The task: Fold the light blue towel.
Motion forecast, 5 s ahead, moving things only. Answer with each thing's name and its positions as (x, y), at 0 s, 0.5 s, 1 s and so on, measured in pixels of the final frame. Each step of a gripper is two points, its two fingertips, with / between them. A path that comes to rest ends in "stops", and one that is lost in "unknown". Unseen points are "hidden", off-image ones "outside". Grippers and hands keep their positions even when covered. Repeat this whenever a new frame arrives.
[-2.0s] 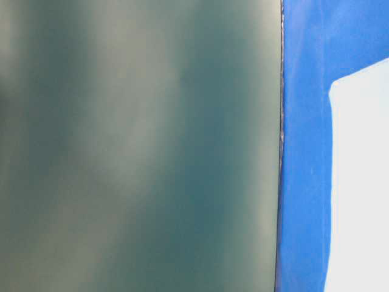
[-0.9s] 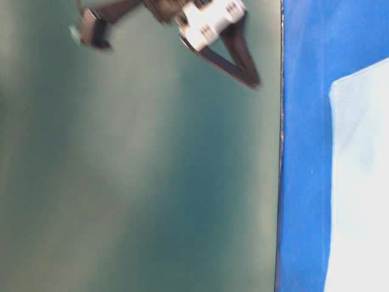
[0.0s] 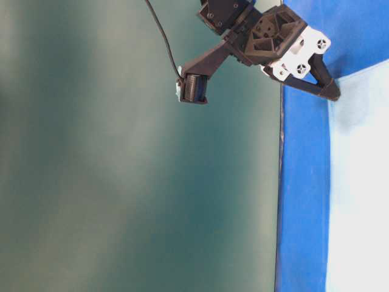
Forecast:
light blue towel: (363, 186) (362, 186) (352, 181) (352, 178) (383, 145) (388, 70) (388, 70) (388, 70) hidden hidden (372, 146)
right gripper: (337, 100)/(339, 97) (336, 99)/(338, 96) (307, 101)/(309, 98) (324, 92)/(327, 88) (385, 64)/(387, 60) (388, 55)/(388, 51) (382, 65)/(387, 56) (362, 77)/(380, 66) (388, 83)/(388, 77) (388, 86)/(388, 82) (368, 75)/(370, 71)

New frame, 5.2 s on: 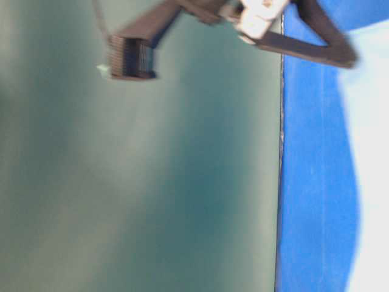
light blue towel: (372, 146) (348, 150) (324, 154) (318, 127) (316, 92) (312, 48) (315, 18) (341, 49) (346, 73) (351, 88) (354, 99)
right gripper: (353, 66)/(356, 61) (304, 63)/(307, 59) (256, 61)/(259, 58) (238, 88)/(241, 85) (228, 122)/(230, 119) (231, 83)/(233, 80) (246, 47)/(248, 44) (273, 101)/(276, 98) (270, 126)/(273, 122) (254, 122)/(257, 118) (226, 104)/(231, 99)
left gripper: outside outside (244, 288)/(248, 290) (246, 184)/(250, 186) (248, 56)/(254, 59) outside outside (347, 32)/(355, 36) (368, 84)/(380, 89) (341, 113)/(366, 119) (290, 155)/(313, 172)

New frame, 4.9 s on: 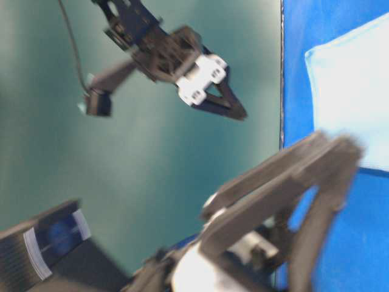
light blue towel: (354, 99) (354, 99) (354, 99) (354, 99) (354, 99) (357, 99) (358, 99) (353, 100) (346, 99) (341, 96) (336, 92)
right gripper: (242, 120)/(246, 116) (208, 85)/(212, 80) outside outside (283, 43)/(287, 38) (312, 57)/(315, 52) (330, 66)/(333, 62) (318, 68)/(320, 64) (304, 61)/(307, 57) (294, 47)/(297, 43) (284, 33)/(287, 29)
left gripper: (322, 134)/(356, 141) (224, 209)/(236, 228) (182, 255)/(192, 259) (188, 247)/(197, 250) (248, 179)/(255, 181) (305, 147)/(310, 149) (324, 143)/(328, 146) (312, 147)/(316, 150) (300, 150)/(304, 153) (291, 149)/(296, 152) (283, 148)/(288, 152)

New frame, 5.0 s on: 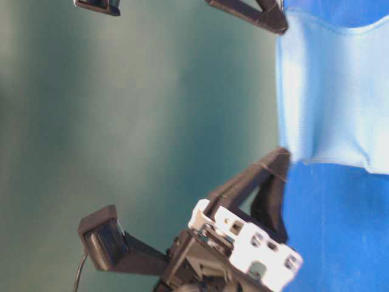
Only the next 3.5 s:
light blue towel: (336, 92) (368, 91) (373, 91) stops
right gripper: (284, 33)/(287, 29) (376, 18)/(377, 14) (388, 8)/(388, 8) (388, 0)/(386, 2) outside outside outside outside
left gripper: (283, 148)/(288, 152) (376, 164)/(377, 168) (386, 165)/(388, 180) (380, 165)/(388, 192) (251, 216)/(275, 230) outside outside outside

